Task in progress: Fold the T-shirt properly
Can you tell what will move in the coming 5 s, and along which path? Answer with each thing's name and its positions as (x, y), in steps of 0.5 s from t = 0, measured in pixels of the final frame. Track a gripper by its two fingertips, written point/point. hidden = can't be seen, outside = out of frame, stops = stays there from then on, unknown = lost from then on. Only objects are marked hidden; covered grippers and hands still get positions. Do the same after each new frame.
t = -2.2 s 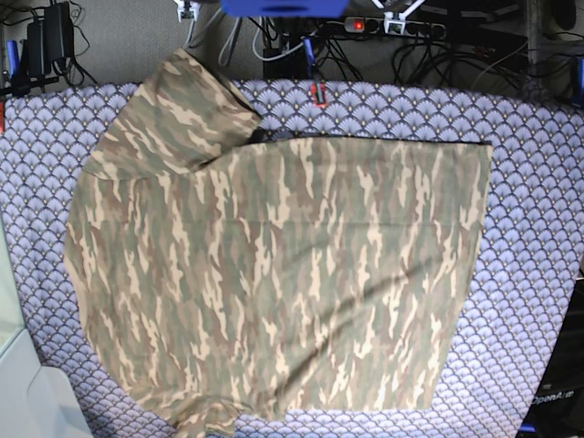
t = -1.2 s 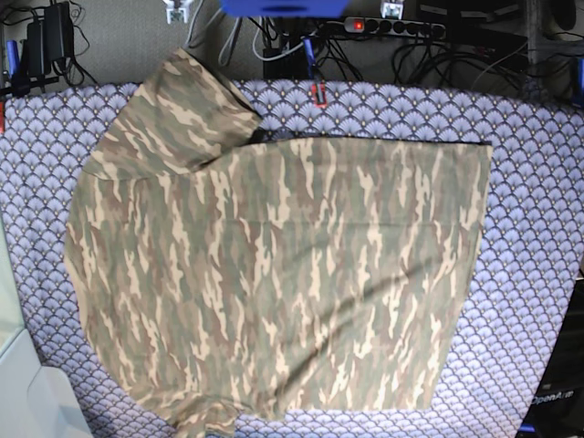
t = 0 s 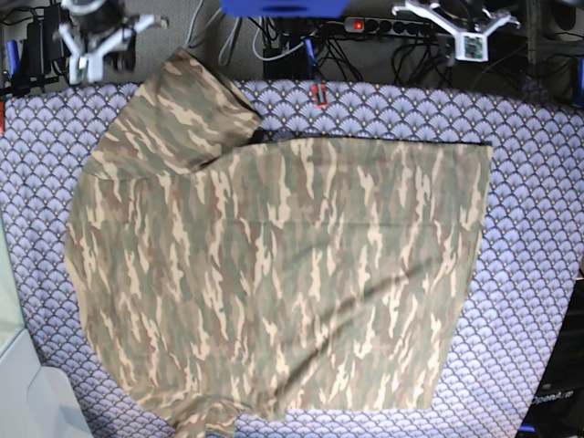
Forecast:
robot's left gripper: (443, 62)/(442, 62) (462, 76)/(437, 74) (460, 82)/(436, 81) (461, 83)/(436, 81) (461, 83)/(436, 81) (461, 83)/(436, 81) (462, 97)/(437, 95) (507, 149)/(478, 152) (496, 143)/(466, 155) (489, 154)/(464, 165) (472, 158)/(470, 159)
robot's right gripper: (131, 69)/(127, 70) (91, 122)/(75, 125) (118, 106)/(103, 108) (142, 111)/(128, 112) (152, 107)/(138, 108) (160, 109)/(151, 109) (136, 112)/(134, 112) (137, 112)/(135, 112) (137, 112)/(135, 112) (138, 112)/(135, 112) (129, 112)/(127, 113)

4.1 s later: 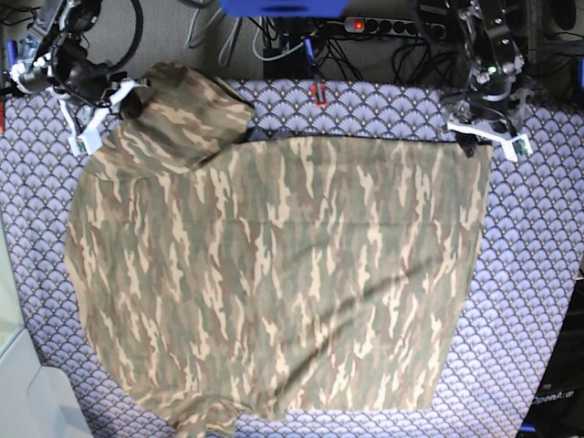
camouflage T-shirt: (264, 259) (264, 255) (264, 250) (264, 249) (266, 260) (267, 271) (270, 281) (270, 287) (269, 294) stops
robot's left gripper: (493, 143)/(465, 155) (485, 155)/(469, 163) (466, 153)/(465, 154) (487, 134)/(486, 134) (504, 123)/(502, 124) (501, 198)/(500, 199) (479, 235)/(478, 236) (481, 266)/(480, 266) (480, 293)/(478, 293) (478, 301)/(476, 301) (485, 285)/(464, 294)
robot's right gripper: (137, 112)/(135, 112) (137, 112)/(135, 112) (124, 118)/(122, 119) (120, 99)/(118, 100) (121, 95)/(119, 96) (98, 178)/(96, 179) (115, 238)/(113, 239) (125, 263)/(123, 264) (122, 300)/(120, 301) (126, 291)/(124, 291) (128, 297)/(116, 299)

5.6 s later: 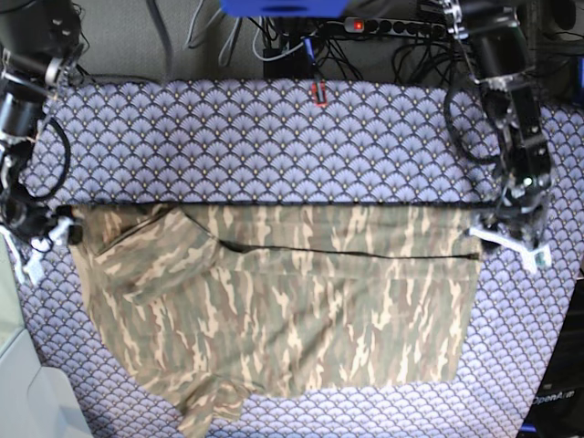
camouflage T-shirt: (269, 296) (269, 296) (269, 296) (269, 296) (269, 296) (269, 296) (266, 292) (264, 266) (269, 237) (271, 229) (271, 225)
robot's left gripper: (507, 242)/(483, 252) (511, 221)/(487, 230) (505, 213)/(482, 222) (491, 213)/(469, 224) (488, 218)/(466, 228) (483, 219)/(462, 230) (470, 224)/(469, 224) (472, 196)/(470, 196) (504, 154)/(502, 155) (497, 140)/(496, 140) (511, 119)/(487, 130)
robot's right gripper: (82, 240)/(62, 241) (91, 218)/(71, 218) (91, 217)/(88, 217) (92, 214)/(89, 214) (92, 212)/(89, 212) (92, 212)/(89, 212) (84, 206)/(81, 206) (75, 172)/(72, 173) (70, 149)/(67, 150) (72, 135)/(69, 135) (74, 122)/(54, 125)

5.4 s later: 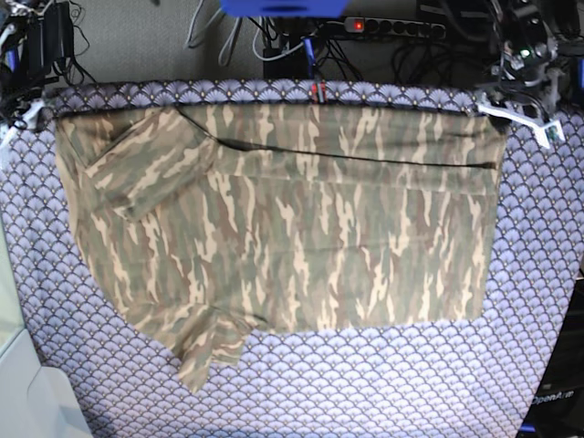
robot's left gripper: (522, 121)/(496, 131) (562, 191)/(537, 202) (526, 204)/(501, 216) (520, 248)/(496, 262) (519, 247)/(496, 260) (514, 239)/(490, 252) (520, 258)/(496, 272) (515, 285)/(492, 299) (495, 285)/(473, 297) (480, 286)/(456, 296) (492, 281)/(469, 291)
robot's right gripper: (41, 127)/(20, 128) (39, 190)/(17, 194) (101, 281)/(81, 287) (140, 306)/(120, 312) (106, 308)/(85, 310) (116, 287)/(96, 289) (108, 285)/(106, 285) (119, 286)/(117, 287) (117, 282)/(116, 283) (118, 277)/(116, 278) (118, 277)/(116, 278)

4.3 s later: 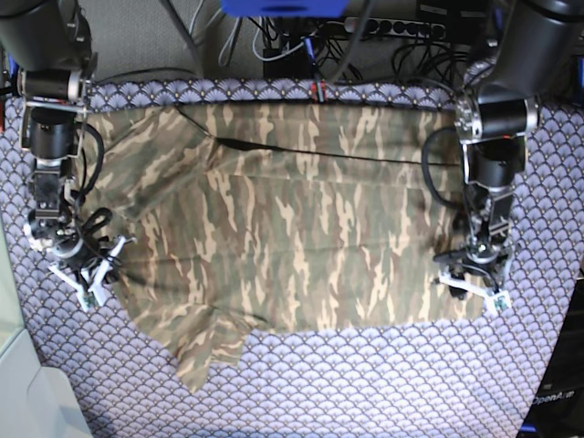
camouflage T-shirt: (272, 222) (272, 222) (272, 222) (272, 222) (271, 221) (270, 208) (269, 187) (269, 178) stops
robot's left gripper: (480, 288)/(457, 298) (493, 281)/(470, 291) (482, 284)/(459, 293) (473, 284)/(472, 284) (462, 284)/(460, 284) (491, 275)/(489, 275) (500, 247)/(498, 248) (498, 210)/(496, 211) (501, 201)/(499, 202) (501, 203)/(499, 204) (501, 208)/(499, 209)
robot's right gripper: (118, 277)/(116, 278) (118, 277)/(116, 278) (117, 275)/(115, 275) (117, 274)/(115, 275) (106, 284)/(104, 285) (103, 257)/(101, 258) (77, 233)/(75, 234) (54, 200)/(53, 201) (56, 195)/(54, 195) (62, 223)/(45, 228) (79, 227)/(59, 232)

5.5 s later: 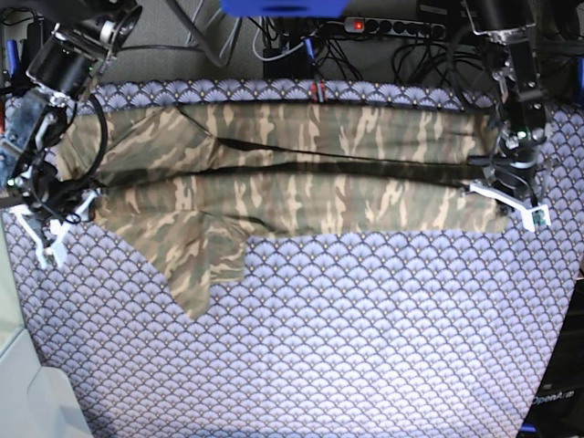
camouflage T-shirt: (269, 177) (269, 177) (269, 177) (268, 175) (268, 169) (268, 166) stops
robot's left gripper: (502, 213)/(500, 213) (502, 213)/(500, 214) (502, 213)/(500, 214) (500, 211)/(498, 211) (513, 206)/(512, 207) (507, 185)/(505, 185) (515, 169)/(495, 177) (519, 172)/(497, 179) (517, 172)/(495, 179) (517, 173)/(495, 180) (518, 183)/(496, 191)
robot's right gripper: (92, 215)/(72, 217) (97, 210)/(79, 212) (98, 194)/(92, 194) (83, 194)/(81, 195) (90, 174)/(87, 175) (82, 163)/(80, 163) (88, 153)/(70, 157) (56, 180)/(36, 183) (149, 240)/(131, 246) (179, 267)/(163, 271) (189, 263)/(173, 266)

